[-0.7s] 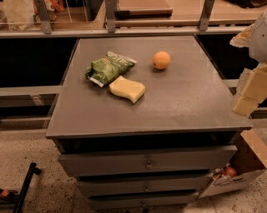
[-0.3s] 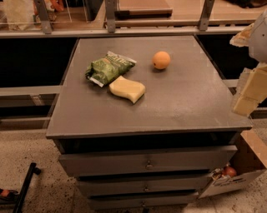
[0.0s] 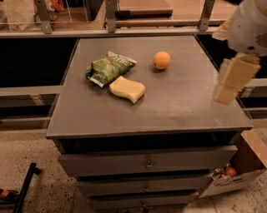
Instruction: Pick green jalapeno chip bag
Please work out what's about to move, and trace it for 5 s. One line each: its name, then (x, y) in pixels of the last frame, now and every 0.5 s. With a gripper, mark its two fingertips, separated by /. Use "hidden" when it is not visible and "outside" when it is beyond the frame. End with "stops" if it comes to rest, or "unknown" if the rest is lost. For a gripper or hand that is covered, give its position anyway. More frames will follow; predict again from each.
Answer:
robot gripper with tan fingers: (219, 106)/(217, 92) (166, 87)/(165, 74) (144, 78)/(143, 65) (137, 73)/(136, 62) (129, 69)/(129, 58) (114, 67)/(114, 56) (109, 68)/(110, 57) (109, 71)/(110, 59) (109, 77)/(109, 65) (106, 82)/(107, 69) (99, 84)/(101, 70)

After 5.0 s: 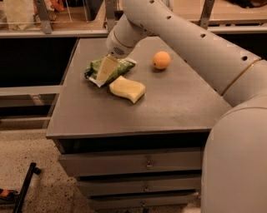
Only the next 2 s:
robot gripper with tan fingers: (99, 84)/(101, 70) (94, 86)/(95, 72) (92, 86)/(93, 72) (93, 83)/(94, 72) (96, 77)/(96, 71)

